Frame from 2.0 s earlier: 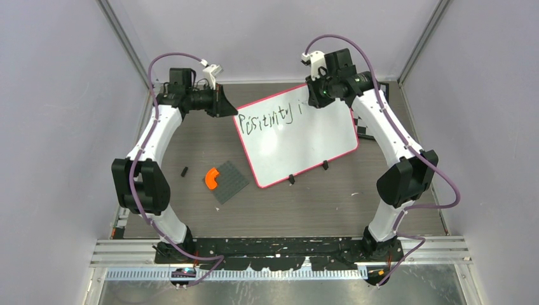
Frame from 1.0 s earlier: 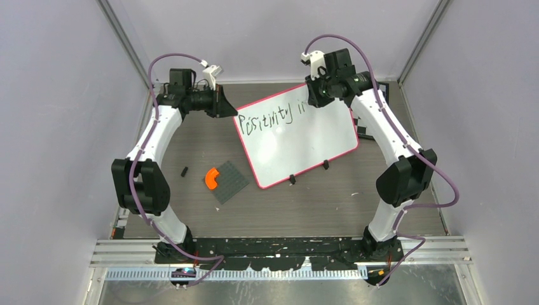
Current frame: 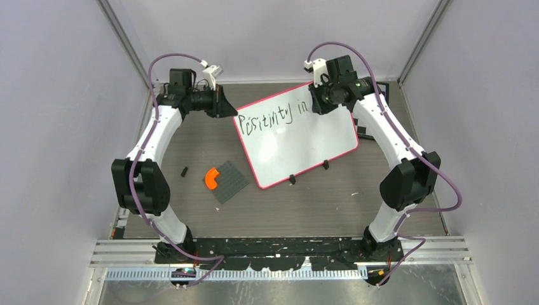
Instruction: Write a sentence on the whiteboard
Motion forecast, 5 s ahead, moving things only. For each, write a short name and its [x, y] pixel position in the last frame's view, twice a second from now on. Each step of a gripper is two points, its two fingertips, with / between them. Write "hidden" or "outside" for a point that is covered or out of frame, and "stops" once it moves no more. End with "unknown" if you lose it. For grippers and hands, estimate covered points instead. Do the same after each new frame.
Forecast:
white marker pen: [316, 111] [317, 113] [332, 105] [331, 103] [332, 103] [331, 104] [327, 104] [324, 105] [326, 102] [325, 102] [324, 106]
robot's left gripper: [237, 112]/[238, 113] [237, 110]/[238, 110] [239, 101]/[241, 102] [244, 107]/[246, 107] [246, 105]/[247, 105] [243, 106]/[243, 106] stops
robot's right gripper: [315, 110]/[316, 109] [315, 112]/[317, 111] [330, 104]/[332, 103] [330, 101]/[331, 101] [331, 102]/[332, 101] [329, 102]/[331, 101] [324, 102]/[326, 101] [323, 104]/[325, 103] [326, 98]/[327, 98] [323, 99]/[325, 98] [323, 106]/[324, 105]

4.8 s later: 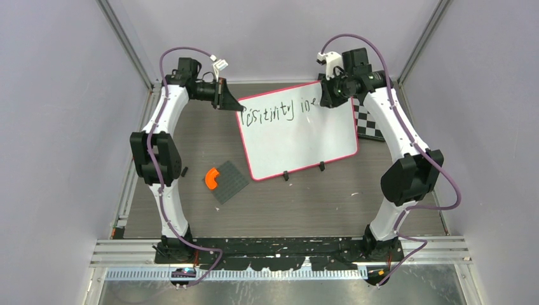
white marker pen: [323, 105] [325, 106] [327, 102] [328, 101] [329, 100] [330, 101] [331, 103] [333, 99] [332, 105] [333, 105] [335, 101]
robot's right gripper: [322, 104]/[324, 103] [324, 106]/[325, 105] [326, 99]/[328, 98] [326, 105]/[328, 104] [327, 101]/[329, 100] [328, 100]/[330, 100] [329, 103]/[331, 102] [331, 97]/[333, 96] [330, 106]/[332, 105] [332, 103]/[334, 103] [335, 98]/[337, 98]

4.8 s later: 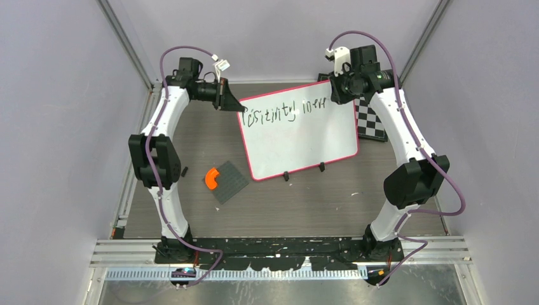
white marker pen: [335, 101] [336, 102] [337, 103] [338, 102] [339, 99] [340, 98] [341, 97] [341, 101] [338, 107] [325, 112] [298, 140]
robot's left gripper: [244, 109]/[244, 109] [244, 109]/[244, 109] [243, 110]/[244, 110] [243, 109]/[244, 110] [243, 109]/[244, 110] [244, 109]/[244, 110] [244, 110]/[244, 110] [244, 110]/[244, 110] [244, 110]/[244, 110] [244, 109]/[245, 110] [234, 119]/[240, 121]
robot's right gripper: [334, 99]/[336, 98] [336, 100]/[338, 99] [336, 105]/[338, 104] [336, 98]/[338, 97] [338, 98]/[340, 97] [338, 97]/[340, 97] [340, 103]/[341, 103] [340, 95]/[342, 94] [339, 109]/[341, 108] [326, 108]/[327, 108] [296, 140]/[297, 139]

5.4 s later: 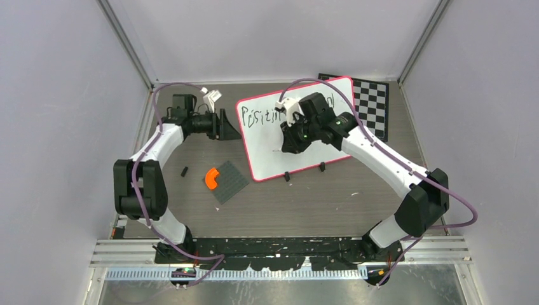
white marker pen: [286, 151] [287, 152] [287, 150] [286, 147] [284, 147] [282, 151] [282, 153] [285, 145] [286, 137] [286, 154] [291, 149]
robot's left gripper: [235, 135]/[241, 136] [242, 133]/[248, 135] [251, 135]/[253, 135] stops
robot's right gripper: [284, 150]/[285, 148] [286, 152]/[288, 151] [285, 147]/[286, 146] [285, 145]/[286, 143] [284, 145]/[285, 144] [279, 146]/[280, 145] [281, 152]/[282, 151] [285, 139]/[286, 138] [286, 133]/[287, 132] [286, 153]/[287, 152] [291, 147]/[293, 145]

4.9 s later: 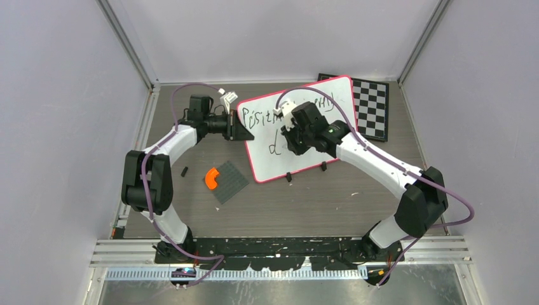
white marker pen: [291, 150] [290, 144] [288, 150] [290, 149] [292, 147] [295, 149] [296, 147] [298, 145] [301, 141] [303, 147] [300, 154]
robot's right gripper: [291, 148]/[292, 146] [289, 142]/[290, 141] [287, 146]/[289, 144] [291, 150]/[293, 149] [291, 140]/[292, 138] [295, 149]/[297, 148] [294, 142]/[296, 141] [298, 147]/[300, 145] [301, 134]/[303, 133] [302, 144]/[304, 142] [297, 157]/[298, 155]

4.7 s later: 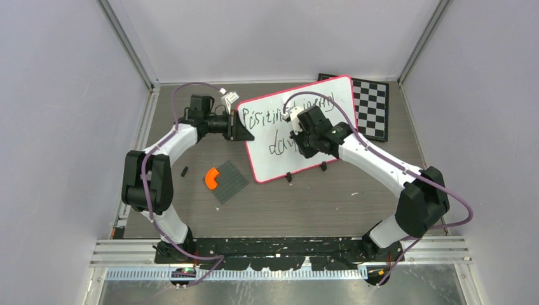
white marker pen: [303, 152] [298, 155] [303, 155] [310, 153] [309, 153] [308, 152] [309, 147] [309, 146] [309, 146] [308, 145] [295, 142]
black marker cap: [184, 171] [184, 171] [184, 171] [184, 171] [184, 171] [184, 171] [184, 171] [184, 171] hidden [188, 169] [213, 152]
robot's left gripper: [253, 137]/[254, 138] [253, 138]/[254, 138] [253, 137]/[254, 138] [253, 137]/[254, 138] [253, 137]/[254, 138] [245, 136]/[251, 138] [191, 135]/[202, 136] [172, 168]/[184, 171] [176, 170]/[186, 174] [184, 172]/[186, 172] [199, 144]/[200, 145]
robot's right gripper: [303, 151]/[304, 150] [293, 156]/[294, 154] [309, 148]/[311, 147] [310, 153]/[312, 152] [309, 151]/[311, 150] [306, 151]/[308, 150] [309, 144]/[311, 143] [308, 144]/[310, 143] [309, 144]/[310, 143] [308, 143]/[310, 142] [295, 138]/[296, 137]

